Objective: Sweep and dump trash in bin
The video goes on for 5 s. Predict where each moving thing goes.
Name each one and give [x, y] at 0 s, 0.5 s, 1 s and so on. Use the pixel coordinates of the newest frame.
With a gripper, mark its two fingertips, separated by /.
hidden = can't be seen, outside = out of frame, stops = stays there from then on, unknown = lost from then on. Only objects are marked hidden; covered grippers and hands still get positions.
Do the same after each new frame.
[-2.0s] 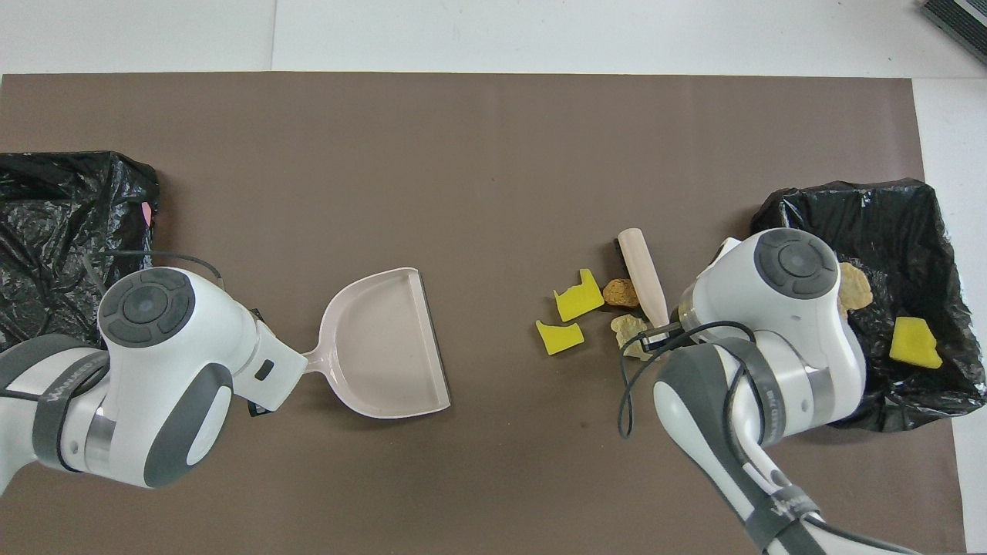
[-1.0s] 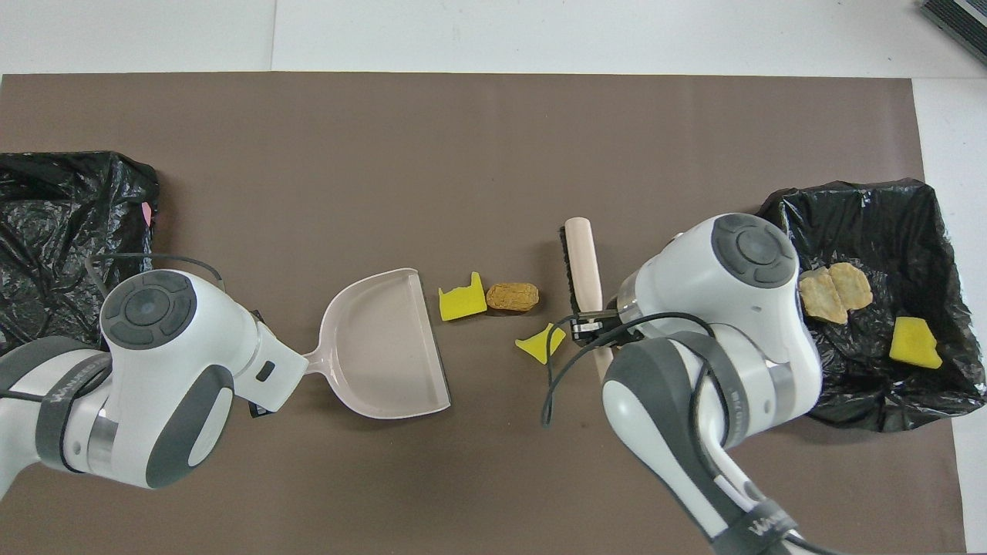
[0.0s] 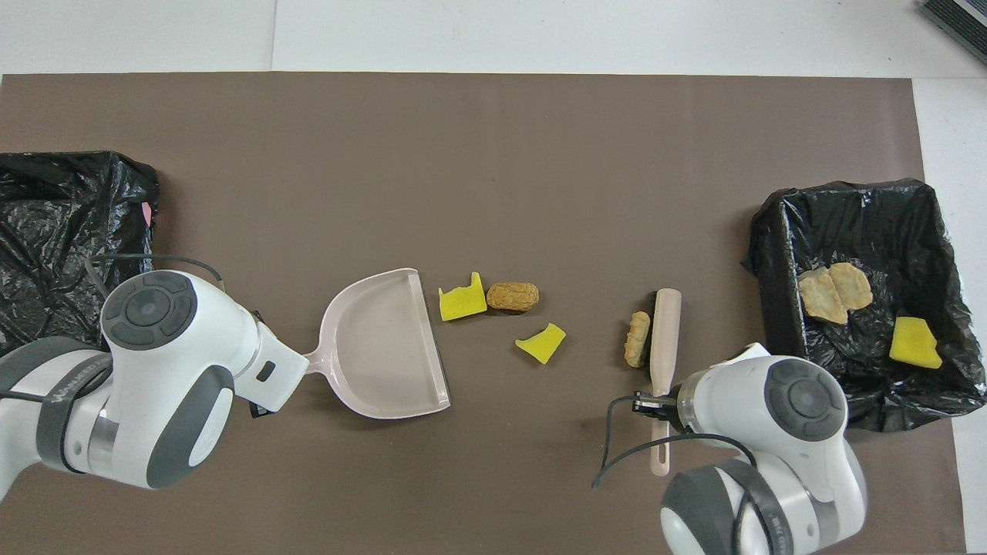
pale pink dustpan: [367, 347] [367, 344] [367, 340] [367, 339] [367, 339] [367, 339] [367, 339] [367, 339] [367, 335] [367, 315] [345, 289]
beige hand brush: [663, 379] [587, 339] [516, 339] [470, 346] [501, 357] [562, 397] [523, 400] [466, 374] [447, 375] [473, 378] [483, 391]
larger yellow-green sponge piece: [461, 299] [461, 299] [432, 292] [382, 282] [375, 290] [375, 290] [375, 290] [355, 298] [353, 301] [355, 286] [326, 261]
smaller yellow sponge piece: [540, 344] [533, 342] hidden hidden hidden [503, 357] [484, 343] [438, 336] [416, 354] [427, 348] [415, 319]
brown nugget: [512, 296] [512, 296] [456, 311] [402, 306] [396, 308] [396, 308] [396, 308] [379, 314] [366, 326] [360, 316] [335, 292]
pale tan food scrap: [637, 339] [564, 308] [485, 310] [436, 321] [438, 321] [438, 321] [438, 321] [407, 331] [381, 349] [373, 340] [351, 316]
robot's left gripper: [276, 380]/[273, 360] [276, 380]/[273, 360] [282, 373]/[278, 353] [282, 373]/[278, 354] [282, 374]/[278, 354] [282, 374]/[278, 355] [282, 374]/[278, 355] [282, 374]/[278, 355] [284, 375]/[279, 356] [289, 365]/[282, 347] [279, 348]/[271, 329]
robot's right gripper: [668, 411]/[653, 409] [600, 368]/[584, 368] [530, 359]/[515, 362] [472, 377]/[456, 381] [524, 383]/[507, 384] [574, 450]/[557, 445] [530, 463]/[515, 460] [484, 397]/[468, 400] [446, 407]/[431, 408] [485, 424]/[468, 423] [508, 404]/[491, 404]

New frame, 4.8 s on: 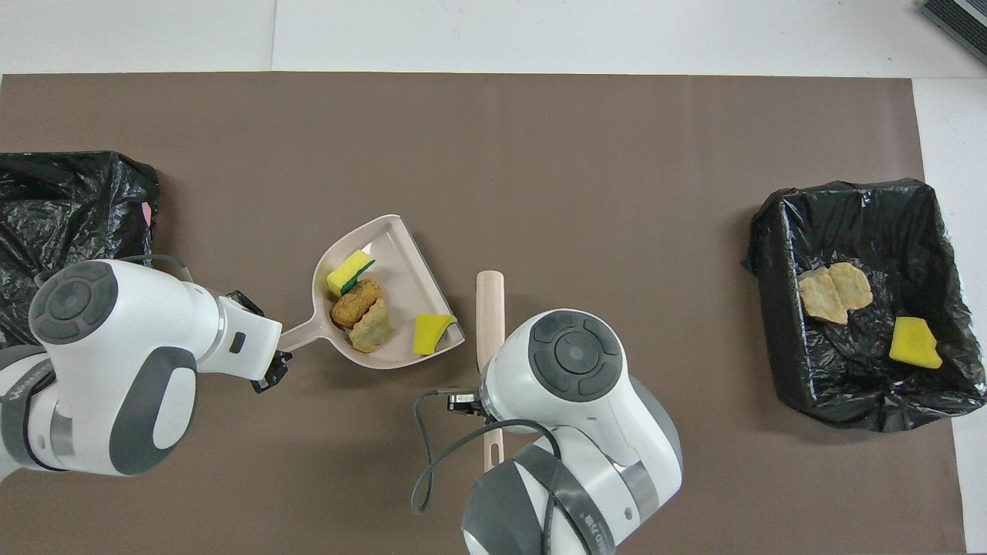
pale pink dustpan: [365, 301] [320, 276] [240, 246] [76, 209] [0, 230] [1, 277] hidden hidden [6, 218] [65, 170] [257, 189]
beige hand brush: [492, 370] [473, 416] [455, 453] [443, 459] stops
larger yellow-green sponge piece: [349, 273] [299, 246] [211, 216] [38, 177] hidden hidden hidden [20, 254] hidden [3, 251] hidden
smaller yellow sponge piece: [432, 331] [395, 305] [322, 273] [159, 236] [51, 265] [21, 289] [22, 301] [32, 305] stops
brown nugget: [356, 302] [309, 279] [229, 252] [61, 217] hidden hidden hidden [65, 246] [42, 244] [42, 244] hidden
pale tan food scrap: [370, 325] [328, 304] [253, 278] [85, 245] [0, 259] hidden hidden [70, 341] stops
robot's left gripper: [284, 354]/[276, 336] [252, 345]/[243, 326] [151, 321]/[140, 302] outside outside outside outside outside outside outside [191, 291]/[167, 277]
robot's right gripper: [501, 408]/[484, 408] [505, 437]/[487, 437] [461, 499]/[444, 500] [453, 493]/[437, 493] [478, 457]/[416, 457] [552, 359]/[480, 368] [721, 290]/[647, 308] [853, 262]/[777, 282] [941, 243]/[857, 249] [968, 267]/[882, 266] [954, 270]/[869, 270]

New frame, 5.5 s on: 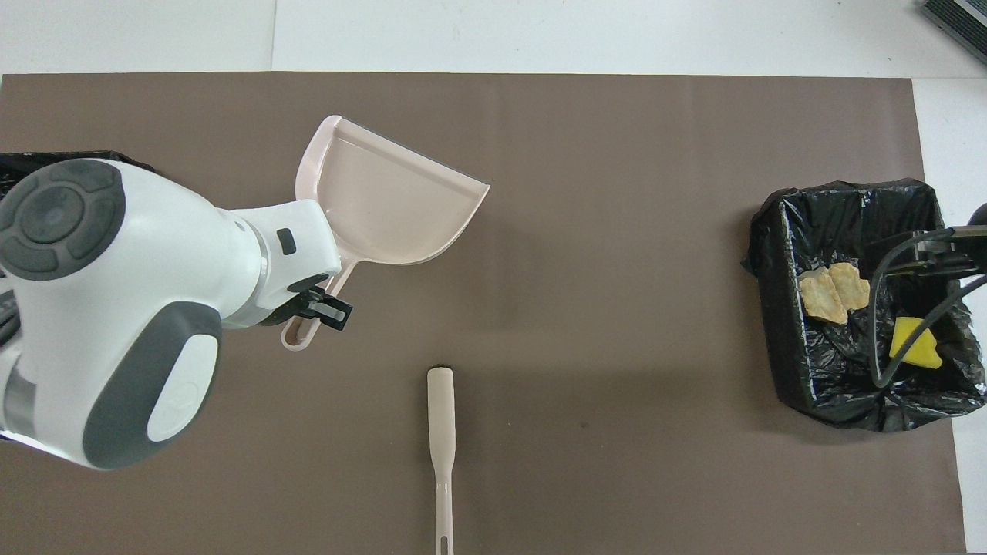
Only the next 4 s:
pale pink dustpan: [382, 208] [457, 232] [468, 253] stops
robot's left gripper: [339, 306]/[317, 297] [456, 312]/[436, 309] [464, 323]/[444, 320] [462, 317]/[420, 314] [348, 299]/[279, 292] [193, 300]/[113, 293] [154, 306]/[70, 300] [133, 301]/[46, 296] [122, 300]/[34, 296]

